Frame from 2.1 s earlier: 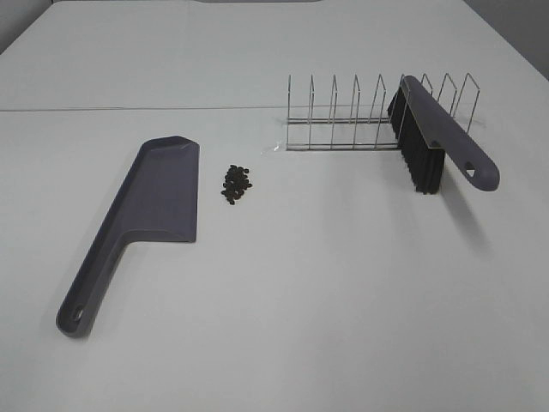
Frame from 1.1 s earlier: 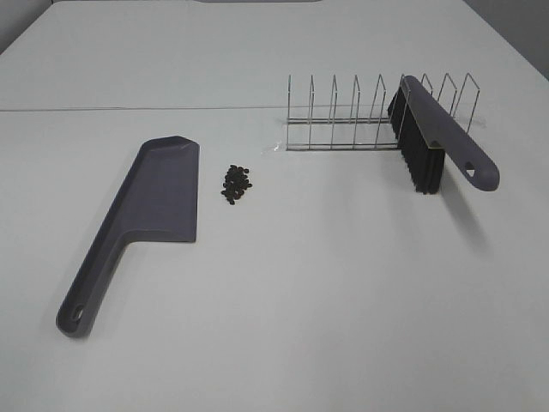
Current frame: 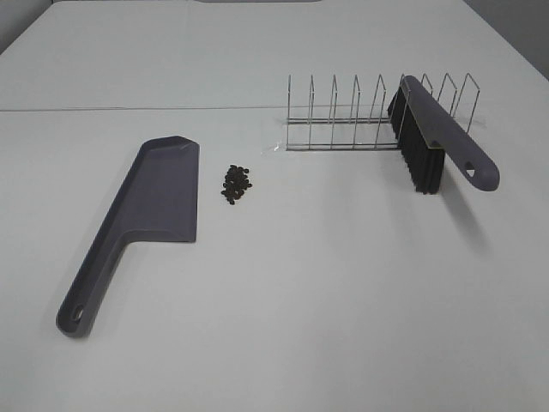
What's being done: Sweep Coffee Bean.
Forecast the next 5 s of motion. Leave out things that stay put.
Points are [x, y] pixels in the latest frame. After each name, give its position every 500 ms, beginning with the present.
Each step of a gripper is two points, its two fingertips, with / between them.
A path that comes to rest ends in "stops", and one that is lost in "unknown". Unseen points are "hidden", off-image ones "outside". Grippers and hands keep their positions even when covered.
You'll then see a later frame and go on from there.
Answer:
left gripper: outside outside outside outside outside outside outside [12, 207]/[83, 211] [43, 224]/[104, 229] [77, 243]/[126, 248] [101, 256]/[134, 260]

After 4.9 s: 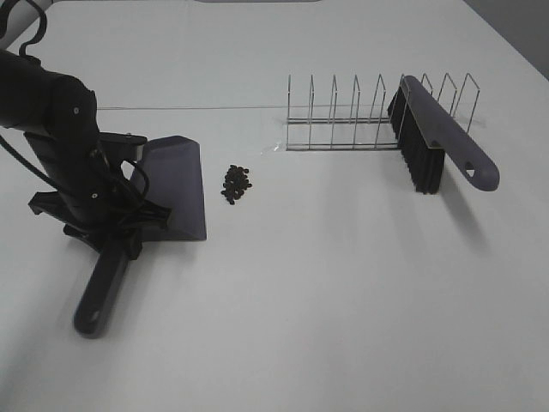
grey-purple dustpan: [148, 219] [144, 213] [132, 181] [129, 182] [129, 182] [130, 179] stops
grey-purple brush with black bristles: [437, 136] [437, 136] [437, 136] [437, 136] [437, 136] [437, 136] [437, 136] [437, 136] [441, 133] [447, 126] [467, 65]
left gripper: [102, 256]/[135, 259] [97, 251]/[130, 254] [83, 221]/[117, 223] [79, 222]/[114, 224] [78, 222]/[114, 224] [80, 219]/[116, 221] stops
right gripper: outside outside outside outside outside [476, 47]/[529, 43] [443, 78]/[492, 77] [411, 109]/[454, 111] [413, 121]/[447, 120] [419, 126]/[444, 122] [440, 64]/[468, 60]

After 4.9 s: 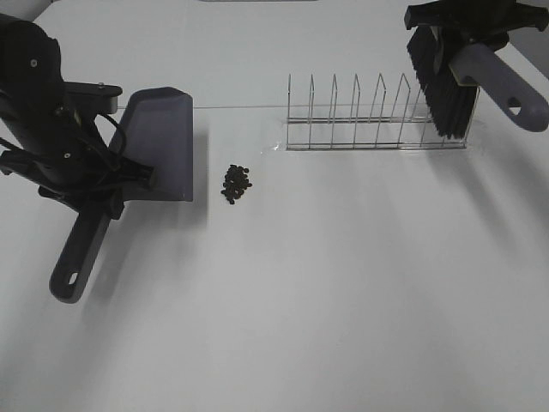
grey-purple dustpan: [132, 177] [131, 180] [131, 205] [140, 210] [149, 215] [155, 219] [155, 219] [155, 219] [155, 219] [154, 221] [148, 230]
grey-purple brush with black bristles: [464, 73] [473, 51] [438, 123] [415, 147] [393, 170] [365, 187] [323, 190] [274, 181] [241, 145] [262, 105] [291, 146]
pile of coffee beans: [236, 184] [236, 184] [236, 184] [236, 184] [236, 184] [236, 184] [235, 184] [217, 191] [172, 208] [171, 209] [164, 219]
left gripper: [81, 216]/[117, 219] [81, 219]/[116, 222] [81, 239]/[115, 243] [91, 245]/[124, 249] [100, 250]/[133, 255] [106, 254]/[139, 258] [106, 254]/[139, 258] [106, 254]/[139, 258] [106, 254]/[139, 258] [105, 256]/[137, 260] [98, 266]/[131, 271]
right gripper: [437, 72]/[465, 68] [444, 49]/[473, 43] [397, 121]/[429, 115] [376, 146]/[404, 138] [355, 170]/[379, 161] [329, 189]/[351, 179] [288, 194]/[311, 184] [241, 184]/[264, 174] [210, 147]/[235, 137] [234, 106]/[259, 96] [261, 147]/[285, 139]

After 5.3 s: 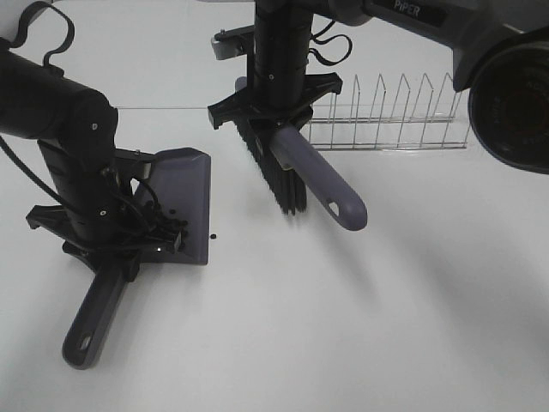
grey-purple brush with black bristles: [293, 157] [243, 197] [232, 168] [295, 88] [392, 53] [492, 102] [515, 151] [488, 164] [478, 162] [469, 159] [461, 151]
right gripper: [263, 155]/[289, 148] [214, 190]/[239, 182] [197, 164]/[222, 155] [258, 86]/[286, 77] [350, 48]/[381, 38] [461, 103]/[492, 95] [488, 153]/[519, 147] [461, 164]/[489, 157] [450, 162]/[477, 155] [440, 159]/[466, 153] [432, 149]/[457, 144]

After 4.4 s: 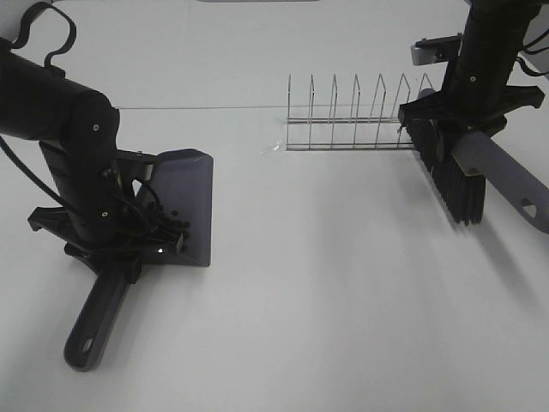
grey-purple dustpan: [149, 239] [150, 240] [150, 240] [150, 240] [150, 240] [155, 238] [182, 223] [197, 224] [206, 225] stops
grey-purple brush with black bristles: [471, 161] [462, 152] [454, 144] [445, 139] [435, 135] [428, 132] stops
pile of coffee beans: [167, 228] [168, 228] [168, 228] [168, 228] [168, 228] [172, 226] [193, 210] [206, 211] [214, 212] stops
left gripper: [99, 277]/[133, 283] [99, 277]/[133, 283] [99, 277]/[133, 283] [99, 277]/[133, 283] [99, 277]/[133, 283] [105, 275]/[139, 281] [135, 261]/[166, 265] [152, 261]/[183, 264] [135, 239]/[189, 245] [27, 148]/[99, 159] outside
right gripper: [442, 161]/[468, 154] [433, 151]/[459, 145] [425, 142]/[450, 136] [418, 134]/[445, 129] [412, 124]/[448, 119] [405, 106]/[454, 103] [398, 91]/[450, 90] [400, 95]/[452, 94] [404, 90]/[457, 89] [421, 34]/[481, 35] [479, 101]/[528, 100]

